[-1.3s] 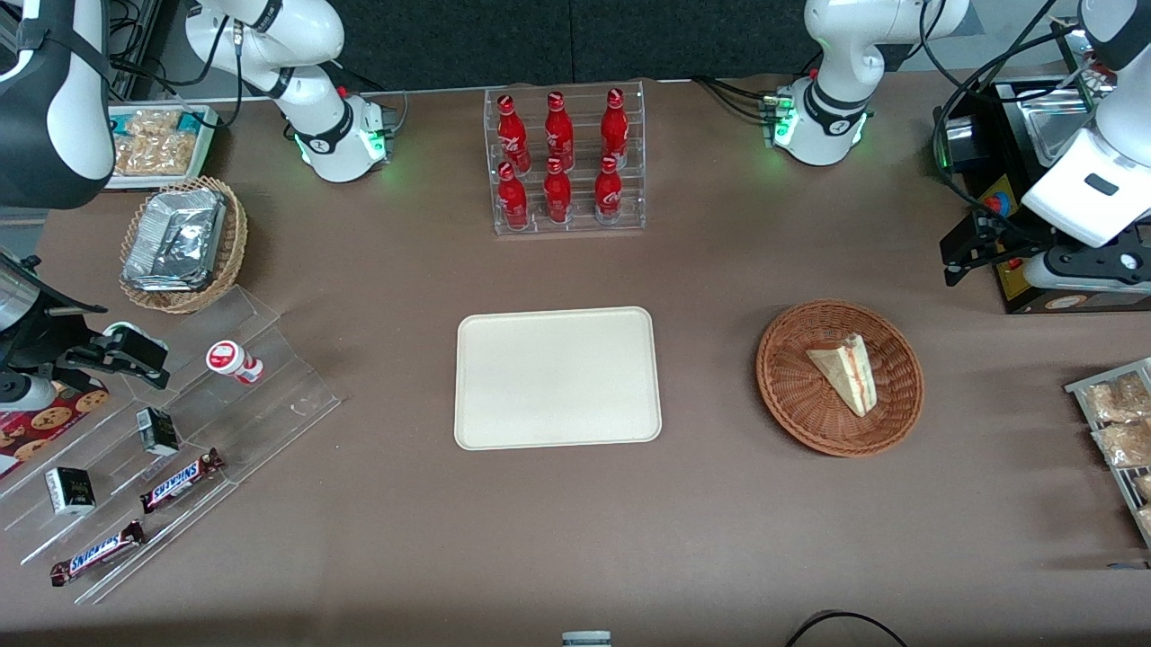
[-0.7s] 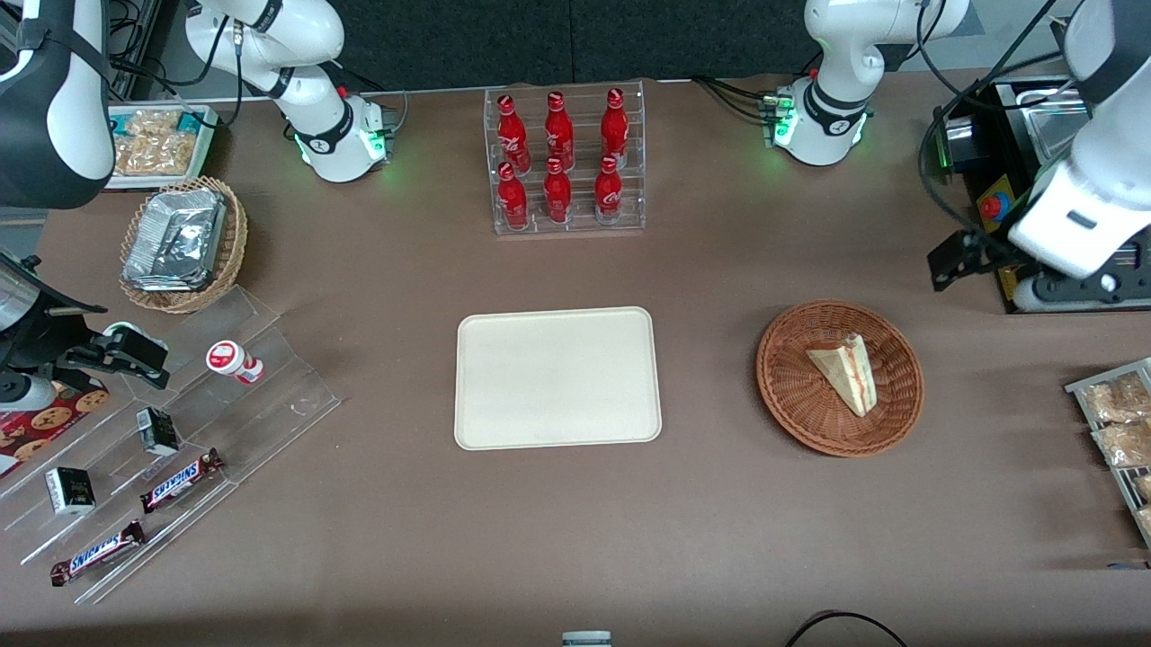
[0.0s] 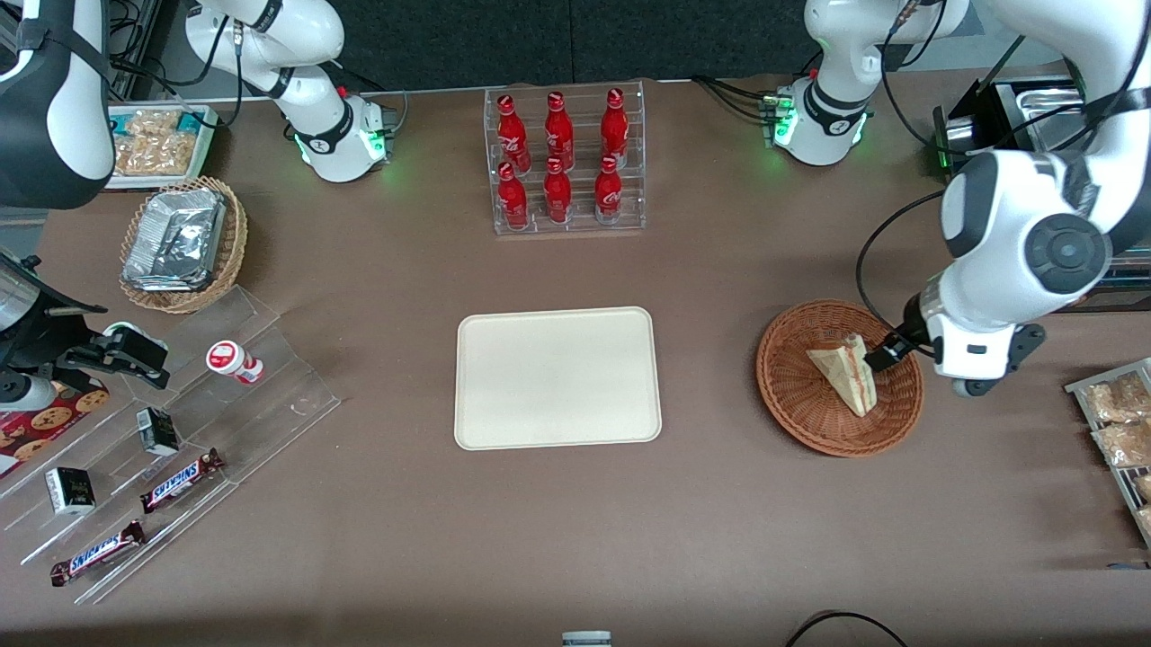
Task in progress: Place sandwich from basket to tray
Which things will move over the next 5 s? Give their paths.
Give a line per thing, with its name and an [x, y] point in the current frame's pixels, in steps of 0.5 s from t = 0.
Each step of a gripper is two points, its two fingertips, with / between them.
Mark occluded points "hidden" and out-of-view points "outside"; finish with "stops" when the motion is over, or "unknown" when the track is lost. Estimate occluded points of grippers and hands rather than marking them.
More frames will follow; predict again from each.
wrapped triangular sandwich: [847, 372] [847, 372] [847, 372] [847, 372] [849, 378] [808, 380] [721, 374] [648, 382] [575, 390] [565, 387] [565, 386]
gripper: [873, 358]/[914, 321] [846, 359]/[881, 325] [841, 365]/[873, 332] [832, 376]/[856, 348] [840, 372]/[848, 363] [817, 369]/[825, 364] [699, 342]/[709, 341] [602, 355]/[612, 354] [570, 373]/[579, 371] [563, 374]/[571, 372] [552, 380]/[578, 374]

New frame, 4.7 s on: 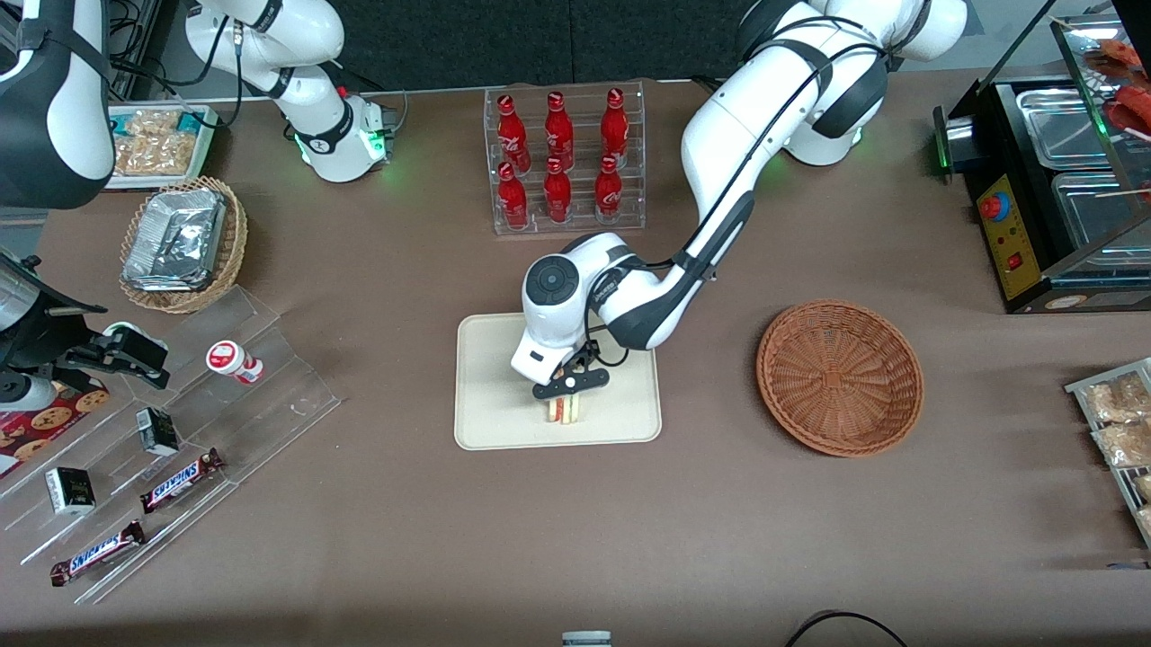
gripper: [559, 375]/[569, 373] [549, 387]/[587, 377] [581, 404]/[633, 390] [678, 395]/[733, 384] [789, 359]/[847, 356] [867, 316]/[932, 316] [925, 283]/[1002, 281] [938, 291]/[1019, 289] [936, 289]/[1017, 288] [951, 284]/[1036, 287] [959, 277]/[1046, 280]

